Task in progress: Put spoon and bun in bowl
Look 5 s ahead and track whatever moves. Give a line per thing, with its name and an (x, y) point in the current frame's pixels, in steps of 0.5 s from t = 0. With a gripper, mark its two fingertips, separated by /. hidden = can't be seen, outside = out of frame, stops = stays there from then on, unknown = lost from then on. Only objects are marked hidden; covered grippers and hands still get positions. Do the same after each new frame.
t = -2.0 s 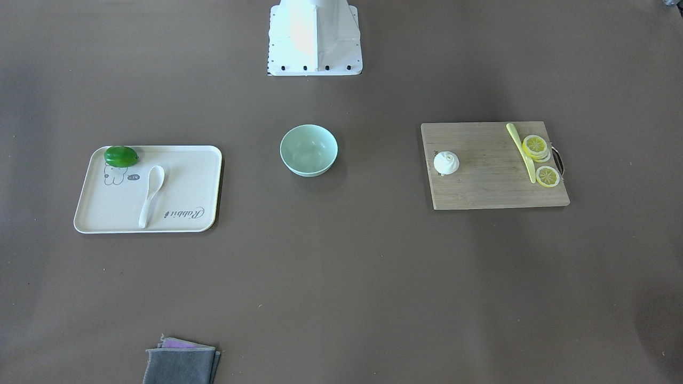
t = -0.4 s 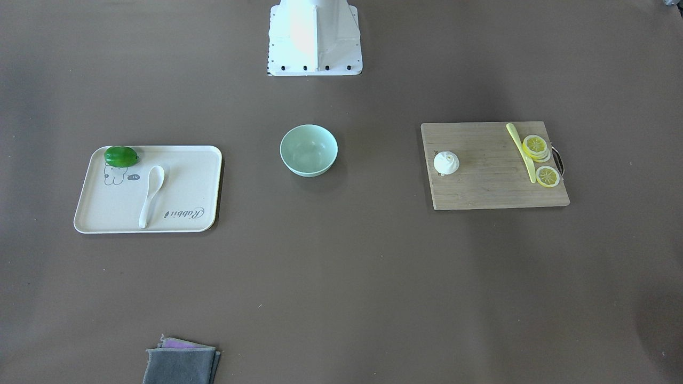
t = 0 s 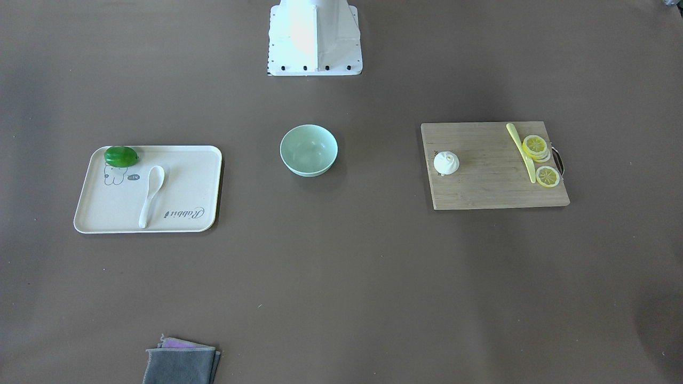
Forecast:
robot's left gripper: outside outside (673, 201)/(627, 193) (620, 214)/(578, 208) (599, 216)/(557, 210) (584, 217)/(543, 211) (583, 217)/(541, 211) (582, 217)/(541, 210) (582, 217)/(541, 210) (580, 217)/(539, 210) (542, 208)/(503, 200)
robot's right gripper: outside outside outside (68, 185)/(24, 188) (131, 191)/(91, 191) (154, 198)/(114, 197) (160, 196)/(123, 196) (152, 198)/(134, 198) (150, 199)/(137, 199) (150, 198)/(148, 198) (165, 192)/(162, 192)

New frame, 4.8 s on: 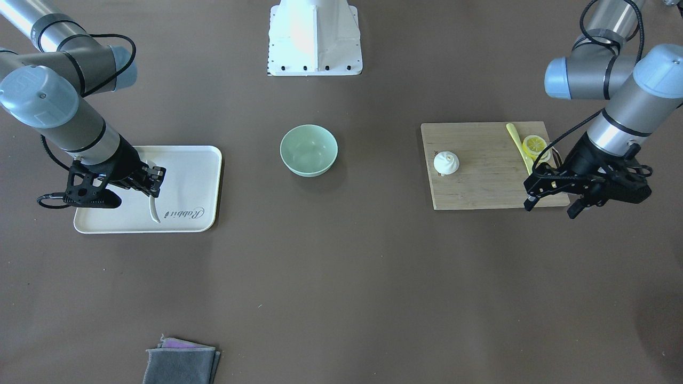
white spoon: (152, 193) (175, 188) (200, 181) (229, 172) (246, 165) (253, 162) (274, 158) (299, 154) (305, 156) (306, 159) (307, 162)
white bun: (446, 162) (446, 162) (446, 162) (446, 162) (442, 162) (436, 163) (434, 163) (434, 163) (411, 161) (383, 158) (354, 155)
robot's left gripper: (567, 215)/(527, 208) (522, 189)/(486, 179) (487, 163)/(452, 152) (472, 160)/(439, 150) (454, 164)/(434, 158) (441, 165)/(437, 164) (437, 162)/(434, 161) (439, 164)/(437, 163) (439, 164)/(436, 164) (419, 172)/(416, 171) (362, 157)/(360, 156)
robot's right gripper: (156, 194)/(154, 194) (173, 190)/(170, 189) (207, 180)/(204, 180) (238, 170)/(236, 170) (251, 165)/(248, 165) (256, 161)/(254, 162) (275, 153)/(272, 153) (304, 150)/(301, 150) (307, 154)/(299, 154) (301, 159)/(264, 160) (220, 171)/(177, 173)

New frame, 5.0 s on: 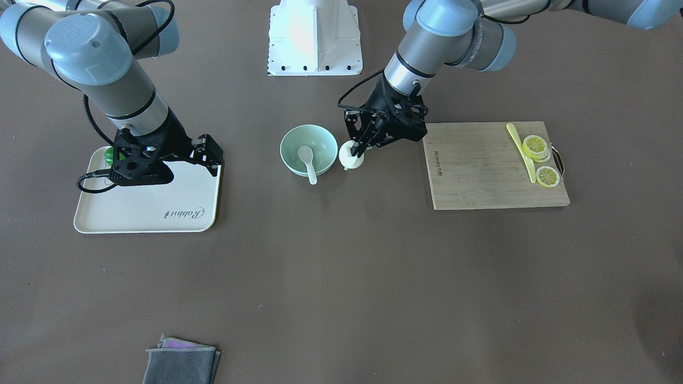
white bun: (351, 155) (338, 152) (324, 150) (313, 148) stops
robot's left gripper: (357, 155)/(354, 155) (319, 149)/(317, 149) (314, 142)/(311, 142) (334, 152)/(305, 144) (416, 192)/(375, 182) (543, 222)/(495, 215) (666, 210)/(614, 207) outside outside stops
robot's right gripper: (214, 172)/(170, 175) (181, 180)/(135, 184) (180, 180)/(135, 184) (176, 180)/(130, 184) (106, 193)/(55, 200) (17, 217)/outside outside outside outside outside outside

